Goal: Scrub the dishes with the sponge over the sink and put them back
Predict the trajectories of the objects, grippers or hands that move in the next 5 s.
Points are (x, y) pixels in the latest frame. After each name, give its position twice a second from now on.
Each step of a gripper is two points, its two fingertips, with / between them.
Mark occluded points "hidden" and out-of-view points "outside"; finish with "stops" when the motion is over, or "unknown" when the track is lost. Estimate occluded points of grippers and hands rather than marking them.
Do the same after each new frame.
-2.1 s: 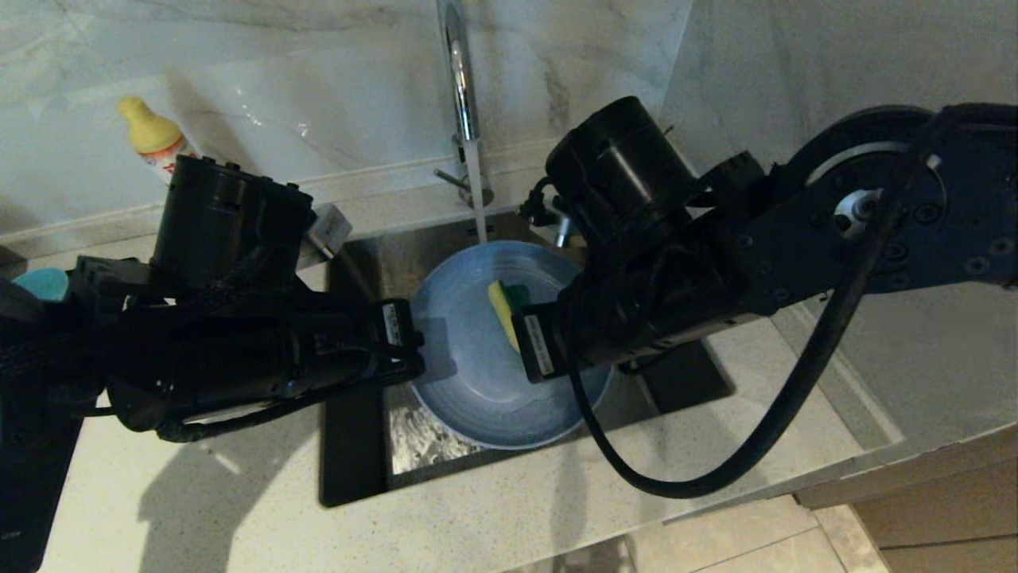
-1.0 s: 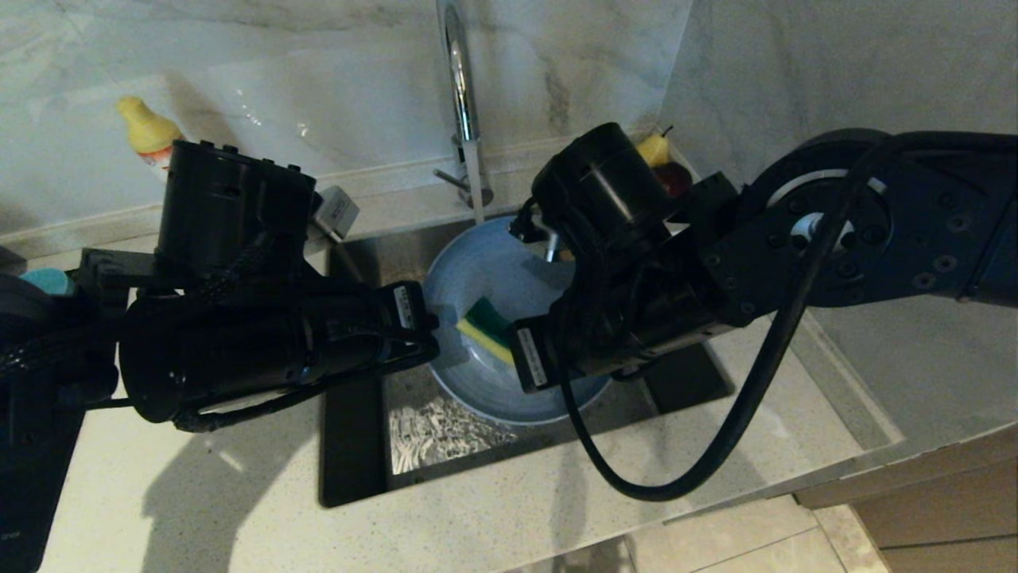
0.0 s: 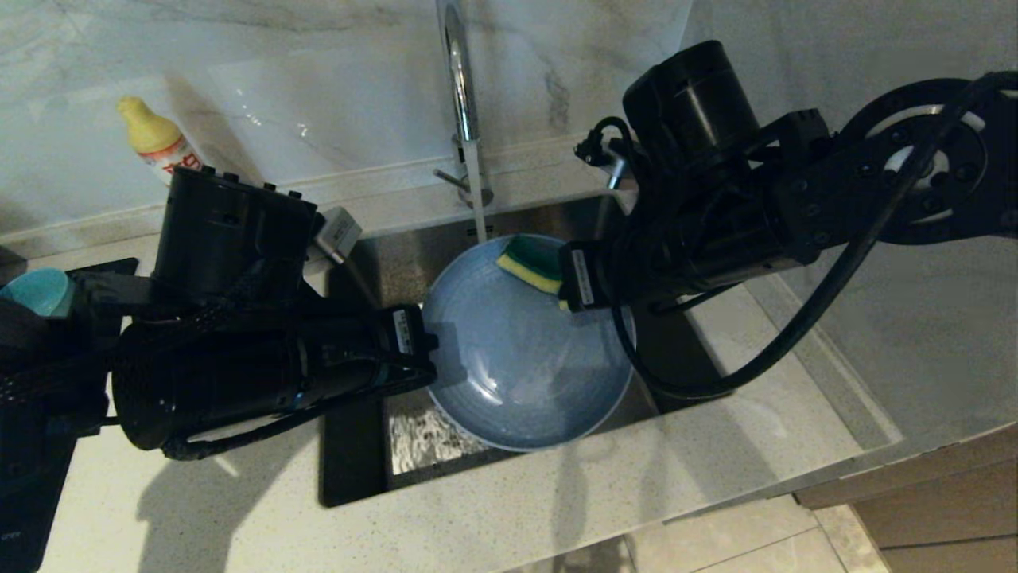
blue plate: (528, 342) (538, 349) (537, 341) (532, 326) (521, 314) (522, 332) (510, 326) (488, 301) (491, 294) (506, 295) (511, 304)
yellow and green sponge: (536, 267) (505, 284) (483, 310) (482, 333) (518, 326) (544, 289) (565, 257) (587, 233) (609, 234) (630, 248) (645, 258)
robot's left gripper: (428, 343)/(430, 343) (439, 350)/(440, 349) (443, 332)/(444, 332) (437, 325)/(438, 324) (428, 314)/(429, 313) (424, 327)/(425, 326) (430, 347)/(431, 347) (408, 330)/(409, 329) (429, 286)/(429, 285) (452, 294)/(453, 293) (442, 323)/(443, 323)
robot's right gripper: (557, 297)/(559, 297) (520, 322)/(522, 322) (490, 361)/(492, 360) (505, 382)/(506, 382) (545, 372)/(547, 372) (573, 323)/(575, 323) (563, 280)/(565, 280) (586, 249)/(588, 250) (629, 296)/(631, 296) (644, 285)/(646, 285) (650, 303)/(652, 303)

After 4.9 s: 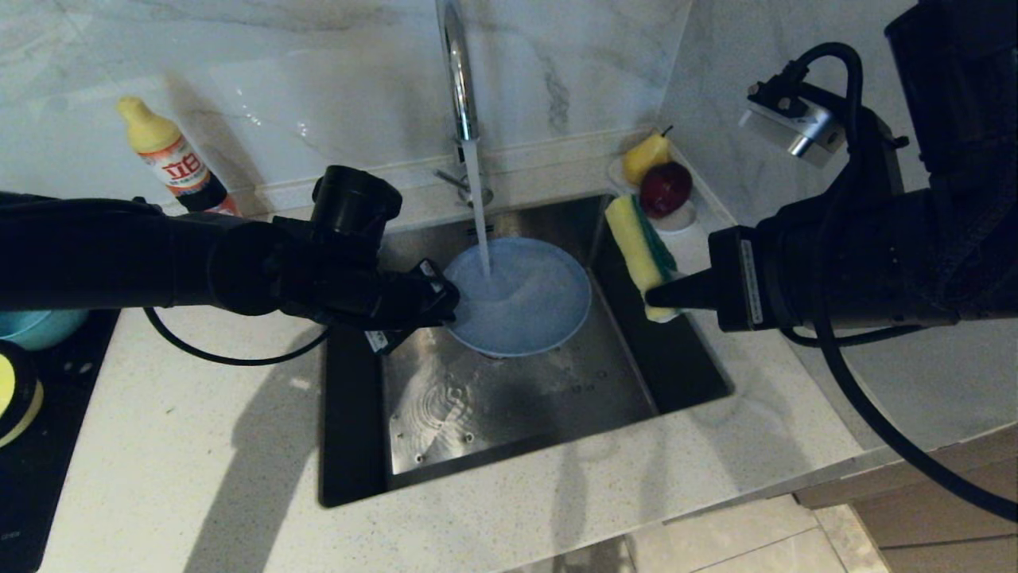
blue plate: (515, 298) (480, 281) (432, 237) (383, 193) (371, 150) (370, 208) (316, 253) (273, 282) (229, 311) (195, 335) (198, 337)
yellow and green sponge: (643, 258) (647, 261) (648, 267) (650, 272) (649, 275) (649, 274) (657, 272) (658, 277) (659, 282) (662, 287) (674, 292)
robot's left gripper: (446, 318)/(447, 318) (412, 315)/(413, 315) (355, 269)/(357, 269) (312, 210)/(313, 210) (287, 166)/(289, 166) (280, 191)/(281, 191) (232, 239)/(233, 239) (134, 288)/(135, 287) (101, 345)/(102, 344) (109, 367)/(110, 366) (85, 384)/(123, 354)
robot's right gripper: (649, 302)/(651, 302) (652, 304)/(654, 304) (656, 314)/(658, 314) (659, 318)/(660, 318) (656, 320)/(658, 320) (655, 318)/(657, 318) (664, 317)/(665, 317) (672, 320)/(673, 320) (663, 322)/(664, 322) (666, 326)/(668, 326) (680, 330)/(682, 331)

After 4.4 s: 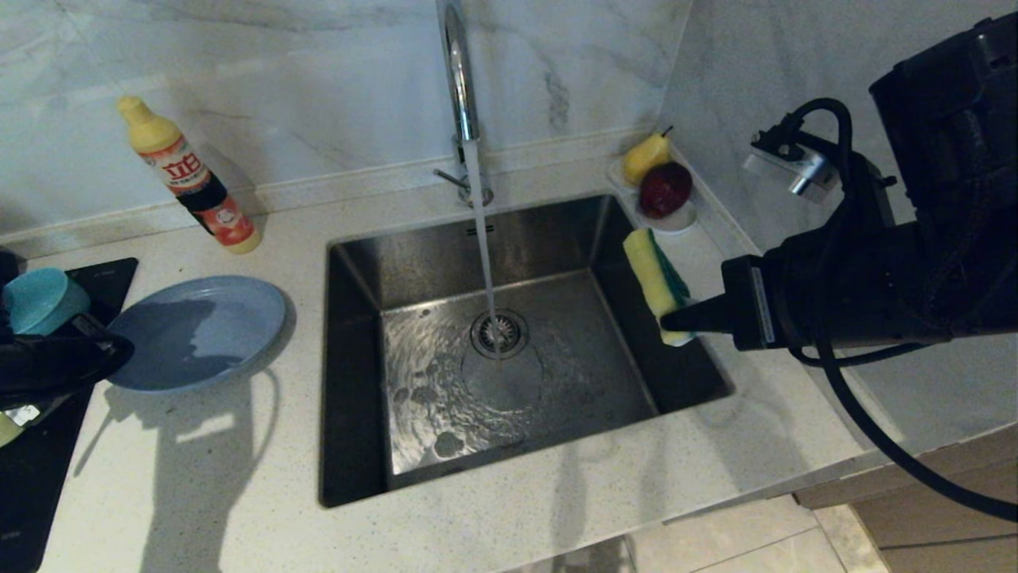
yellow and green sponge: (660, 286) (672, 291) (684, 296) (695, 301) (695, 304) (695, 307) (699, 310) (702, 318) (722, 332) (745, 346) (766, 366)
robot's left gripper: (104, 366)/(105, 365) (96, 381)/(125, 359) (96, 340)/(134, 312) (221, 241)/(221, 241) (322, 194)/(323, 194) (146, 209)/(148, 209) outside outside outside outside outside
robot's right gripper: (664, 327)/(665, 327) (676, 328)/(677, 328) (694, 347)/(696, 347) (702, 343)/(704, 343) (702, 341)/(704, 341) (702, 349)/(703, 349) (705, 353)/(706, 353) (710, 362)/(711, 361) (711, 360)/(712, 360) (738, 370)/(740, 369) (796, 403)/(798, 402)

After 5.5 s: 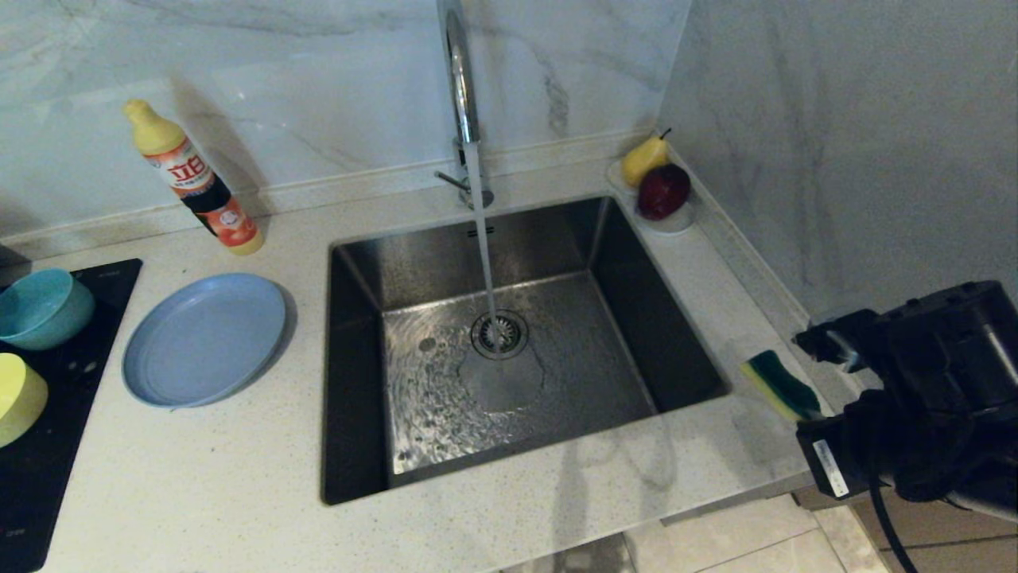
yellow and green sponge: (784, 392) (776, 388) (768, 382) (757, 372) (751, 369) (743, 367) (738, 367) stops
robot's right gripper: (801, 427)/(803, 426) (794, 433)/(796, 433) (780, 411)/(782, 411) (768, 397)/(770, 397) (765, 395)/(766, 395) (747, 399)/(779, 393) (737, 402)/(798, 390) (754, 394)/(830, 376) (748, 393)/(831, 373) (754, 406)/(840, 385) (748, 403)/(836, 383)

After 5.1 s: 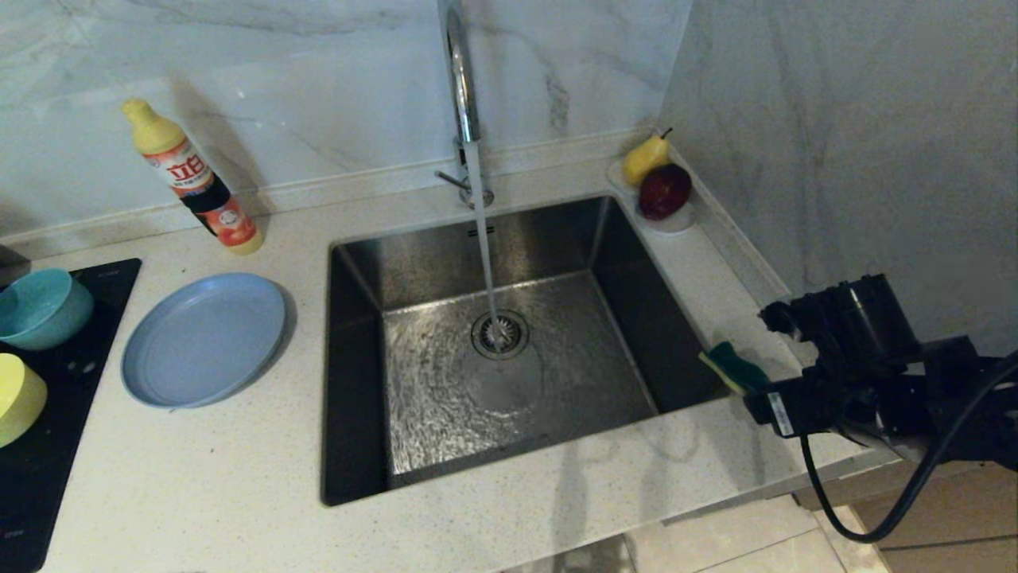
yellow and green sponge: (736, 374) (733, 375) (731, 375) (730, 374) (716, 376) (662, 381) (622, 385) stops
robot's right gripper: (747, 402)/(835, 384) (748, 404)/(839, 393) (730, 409)/(817, 408) (757, 397)/(847, 392) (745, 390)/(835, 383) (745, 387)/(834, 381) (746, 382)/(790, 377) (801, 424)/(803, 423) (924, 551)/(925, 549) outside outside

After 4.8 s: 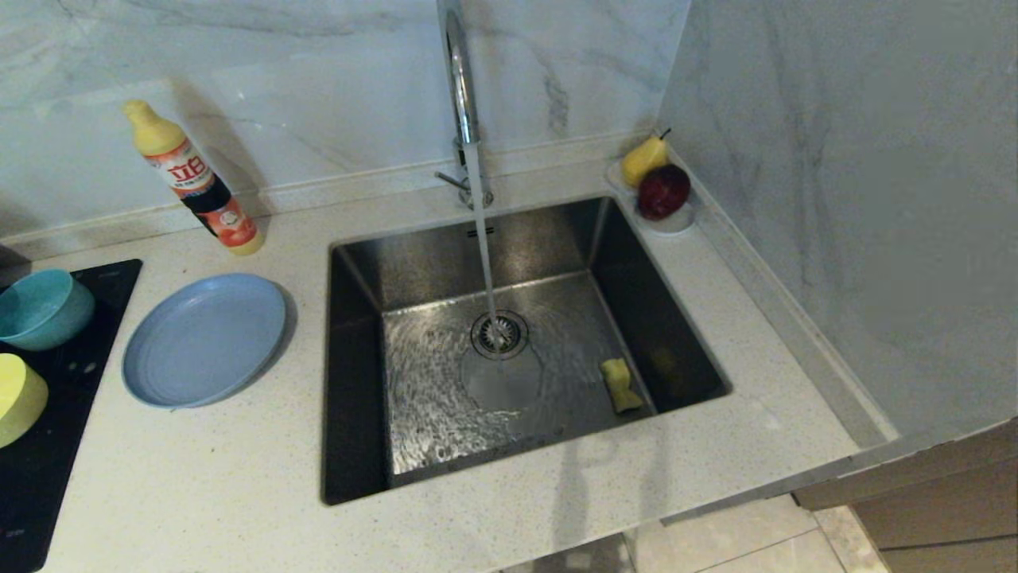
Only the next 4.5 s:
robot's left gripper: outside outside outside outside outside outside outside outside (268, 268)/(268, 268) (386, 250)/(386, 249)

